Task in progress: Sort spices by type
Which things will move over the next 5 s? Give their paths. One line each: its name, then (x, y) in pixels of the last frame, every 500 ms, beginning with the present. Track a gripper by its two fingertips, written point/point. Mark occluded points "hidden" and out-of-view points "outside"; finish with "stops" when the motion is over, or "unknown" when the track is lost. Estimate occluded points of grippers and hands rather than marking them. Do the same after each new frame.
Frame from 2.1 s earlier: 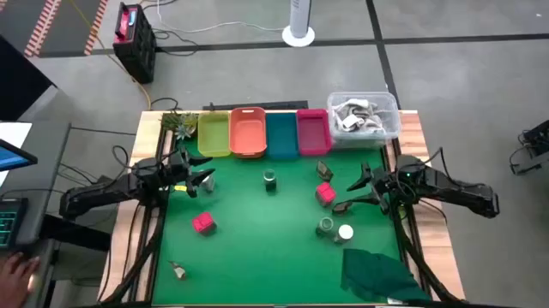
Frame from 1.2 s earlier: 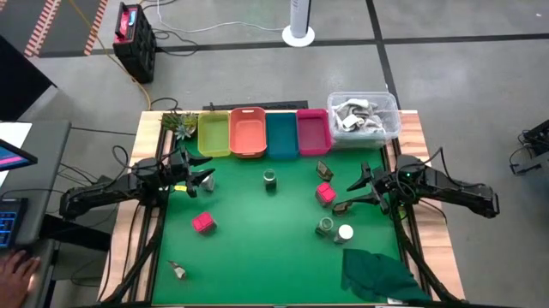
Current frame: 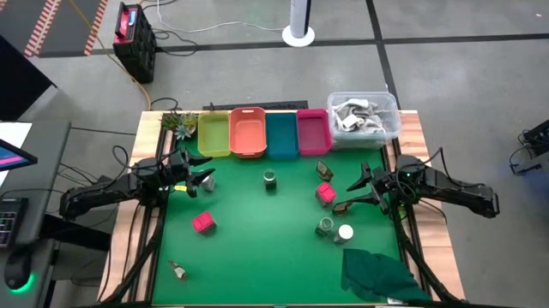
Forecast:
robot's left gripper: (213, 160)/(215, 169) (213, 160)/(215, 169) (213, 160)/(215, 168) (206, 159)/(206, 168) (198, 163)/(196, 176) (200, 158)/(198, 168) (212, 158)/(214, 168) (206, 164)/(207, 178) (205, 167)/(206, 181) (205, 168)/(204, 183) (207, 168)/(205, 185)
robot's right gripper: (351, 200)/(347, 191) (351, 200)/(347, 191) (351, 199)/(346, 188) (351, 198)/(347, 186) (369, 186)/(363, 174) (372, 175)/(368, 162) (352, 169)/(349, 157) (327, 162)/(328, 144) (307, 161)/(309, 144) (299, 165)/(301, 148) (299, 165)/(301, 148)

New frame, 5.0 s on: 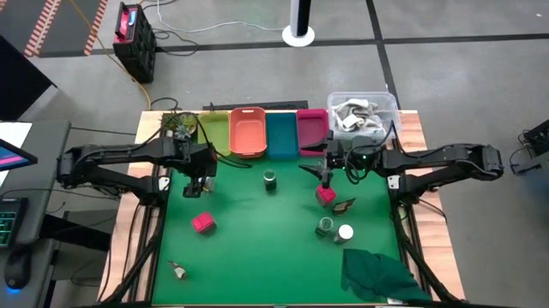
white-lidded spice jar: (205, 180) (205, 180) (208, 178) (214, 164) (214, 145) (214, 126) stops
robot's left gripper: (207, 168)/(205, 185) (207, 172)/(205, 188) (206, 175)/(206, 185) (212, 154)/(213, 164) (212, 128)/(214, 138) (212, 120)/(214, 128) (212, 118)/(215, 127) (211, 117)/(215, 129) (211, 109)/(214, 123) (231, 133)/(231, 149) (240, 161)/(238, 178)
robot's right gripper: (299, 165)/(301, 148) (299, 165)/(301, 148) (299, 164)/(301, 147) (299, 164)/(301, 147) (299, 167)/(302, 150) (302, 168)/(304, 151) (302, 172)/(303, 155) (302, 172)/(303, 154) (302, 171)/(303, 154) (311, 174)/(313, 158) (331, 216)/(330, 196)

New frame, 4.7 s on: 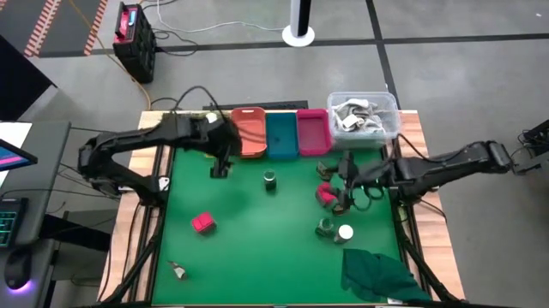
white-lidded spice jar: (343, 234) (343, 234) (343, 234) (343, 234) (342, 236) (341, 236) (340, 236) hidden hidden (306, 203) (274, 203)
robot's left gripper: (235, 147)/(234, 164) (239, 165)/(237, 182) (238, 161)/(238, 178) (237, 161)/(238, 178) (237, 161)/(238, 178) (236, 162)/(237, 178) (236, 162)/(237, 178) (236, 161)/(238, 178) (239, 161)/(240, 178) (240, 160)/(241, 178) (228, 165)/(230, 182)
robot's right gripper: (320, 189)/(322, 172) (338, 226)/(338, 207) (345, 237)/(348, 218) (345, 242)/(348, 224) (345, 240)/(348, 222) (343, 243)/(346, 225) (341, 244)/(345, 223) (341, 242)/(342, 230) (352, 230)/(353, 216) (308, 203)/(307, 189) (272, 206)/(269, 194)

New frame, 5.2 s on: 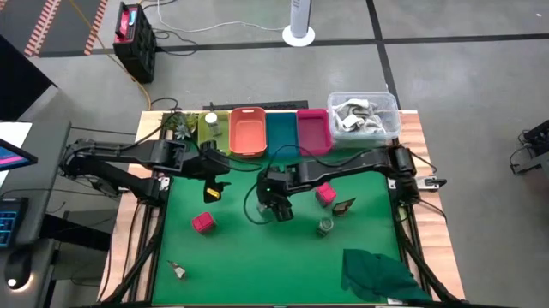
white-lidded spice jar: (265, 205) (266, 204) (266, 204) (266, 204) (266, 204) (266, 204) (251, 186) (225, 152) (211, 136) stops
robot's left gripper: (229, 165)/(231, 183) (230, 167)/(231, 184) (247, 177)/(248, 194) (265, 193)/(265, 210) (268, 191)/(269, 208) (269, 190)/(271, 207) (259, 192)/(259, 203) (223, 136)/(230, 146) (211, 125)/(220, 131) (208, 129)/(217, 135) (208, 117)/(220, 126)
robot's right gripper: (268, 207)/(265, 194) (274, 205)/(270, 187) (301, 187)/(304, 170) (306, 170)/(314, 153) (304, 171)/(311, 153) (303, 176)/(310, 158) stops

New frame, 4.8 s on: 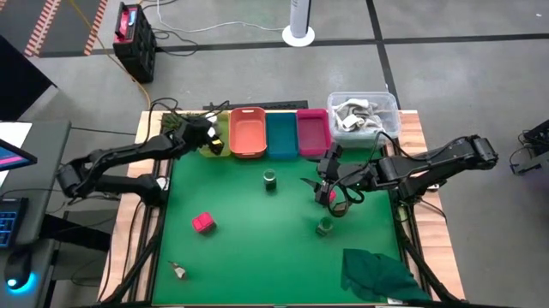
pink spice box: (203, 223) (203, 223) (203, 223) (203, 223) hidden hidden hidden hidden hidden hidden (249, 119)
robot's left gripper: (208, 126)/(220, 134) (219, 131)/(228, 144) (216, 191)/(220, 206) (201, 202)/(208, 217) (201, 210)/(207, 225) (196, 209)/(205, 225) (199, 210)/(208, 228) (200, 209)/(206, 222) (217, 188)/(222, 199) (231, 134)/(237, 145) (246, 113)/(249, 124)
robot's right gripper: (301, 179)/(307, 160) (301, 179)/(307, 160) (305, 172)/(312, 155) (302, 169)/(309, 152) stops

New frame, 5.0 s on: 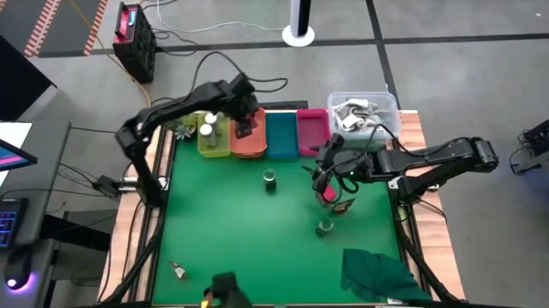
robot's left gripper: (246, 113)/(249, 124) (247, 116)/(248, 127) (249, 108)/(250, 122) (252, 133)/(252, 149) (249, 172)/(247, 189) (244, 176)/(245, 193) (243, 174)/(243, 191) (244, 180)/(246, 197) (246, 186)/(248, 202) stops
robot's right gripper: (302, 167)/(309, 149) (305, 176)/(312, 158) (305, 176)/(312, 158) (321, 173)/(330, 156) (327, 177)/(335, 160) (308, 186)/(316, 171) (320, 195)/(330, 182) (321, 198)/(331, 186) (323, 197)/(332, 186) (321, 199)/(331, 187) (319, 205)/(326, 193)

